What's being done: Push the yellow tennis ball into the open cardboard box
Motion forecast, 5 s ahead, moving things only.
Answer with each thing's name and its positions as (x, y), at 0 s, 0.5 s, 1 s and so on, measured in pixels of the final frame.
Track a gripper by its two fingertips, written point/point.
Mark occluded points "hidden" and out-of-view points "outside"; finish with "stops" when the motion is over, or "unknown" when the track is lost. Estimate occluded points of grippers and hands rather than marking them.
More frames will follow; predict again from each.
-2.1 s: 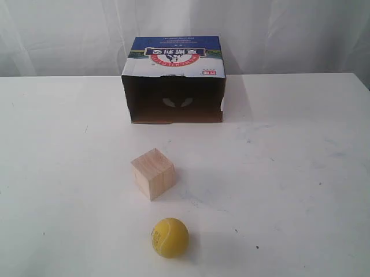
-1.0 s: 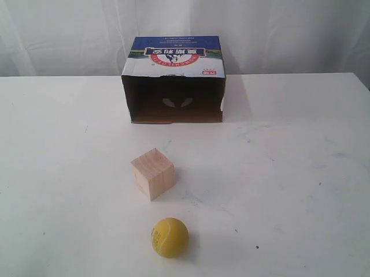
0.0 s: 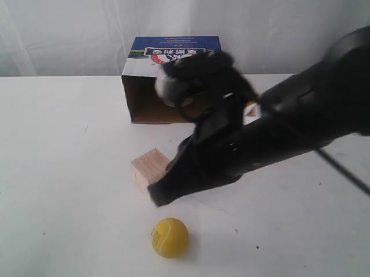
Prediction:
yellow tennis ball: (170, 238) (170, 238) (170, 238) (172, 237) (189, 231) (228, 220) (268, 215) (283, 209) (282, 204) (277, 196) (272, 192)
robot's right gripper: (170, 174)/(171, 174) (145, 212)/(145, 212) (151, 233)/(151, 233) (158, 237)/(158, 237) (190, 227)/(190, 226) (227, 195)/(227, 195) (275, 190)/(275, 190) (288, 208)/(288, 208) (274, 196)/(274, 196) (249, 152)/(249, 152) (286, 171)/(286, 171)

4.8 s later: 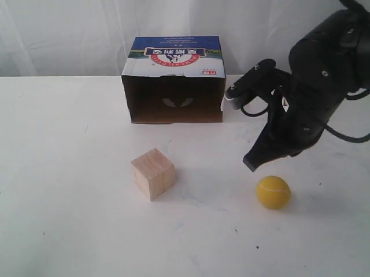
yellow tennis ball: (273, 192) (269, 191) (261, 186) (234, 159) (207, 132) (184, 107) (176, 87) (177, 83) (173, 89) (168, 91) (163, 90)
robot's right gripper: (278, 153)/(278, 153) (276, 184)/(276, 184) (260, 180)/(260, 180) (240, 139)/(240, 139) (233, 173)/(234, 173) (231, 73)/(231, 73) (269, 131)/(269, 131) (267, 142)/(267, 142) (310, 161)/(311, 161) (364, 186)/(364, 186) outside

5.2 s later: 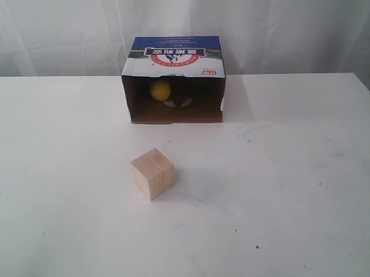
yellow tennis ball: (161, 90) (168, 84) (162, 80) (153, 79) (151, 83) (156, 89) (156, 93) (157, 92) (153, 89) (152, 85) (153, 80)

